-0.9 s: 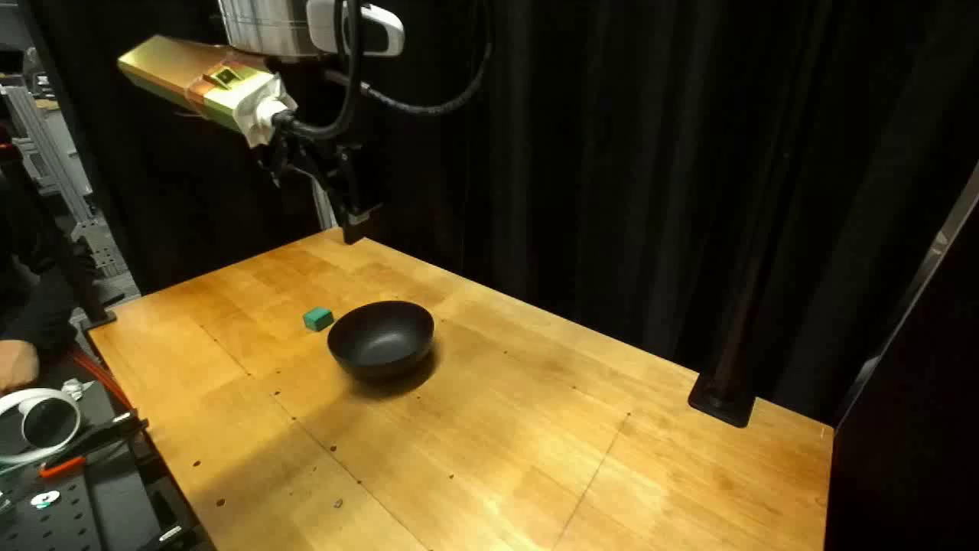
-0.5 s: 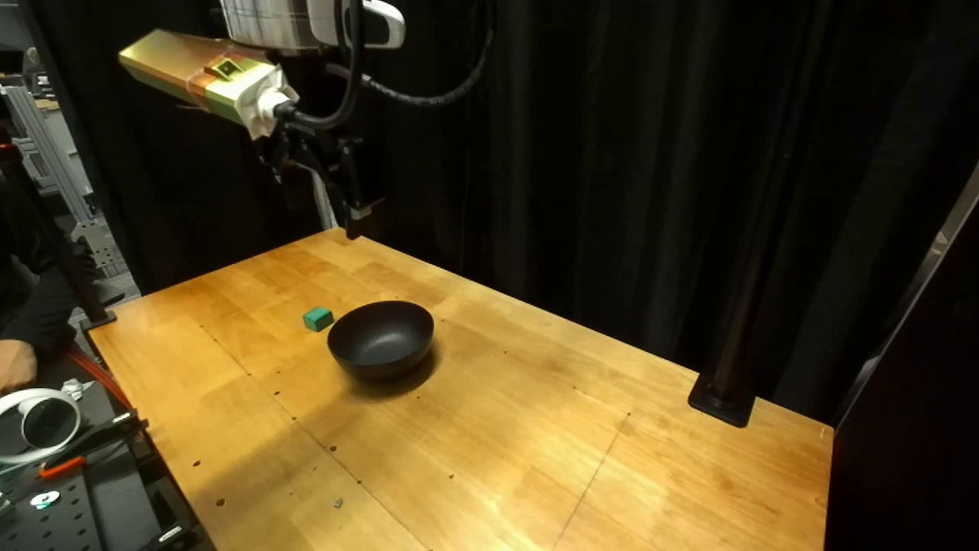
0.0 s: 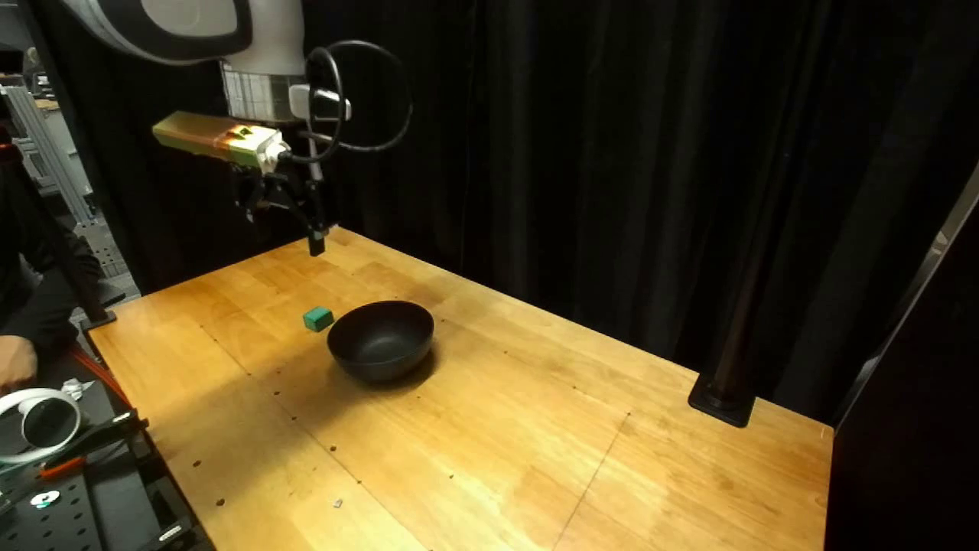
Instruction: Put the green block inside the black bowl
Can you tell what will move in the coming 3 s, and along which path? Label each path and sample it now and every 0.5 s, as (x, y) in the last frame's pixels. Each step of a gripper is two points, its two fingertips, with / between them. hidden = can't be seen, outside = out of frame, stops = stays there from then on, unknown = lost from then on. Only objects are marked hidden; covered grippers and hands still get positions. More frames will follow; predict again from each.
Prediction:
green block: (318, 318) (318, 318) (318, 318) (318, 318) (315, 311) (334, 327) (362, 350)
gripper: (319, 254)/(269, 241) (313, 285)/(271, 276) (320, 317)/(282, 309) (346, 324)/(313, 320) (331, 322)/(314, 320) (355, 292)/(336, 290) (415, 291)/(386, 293)

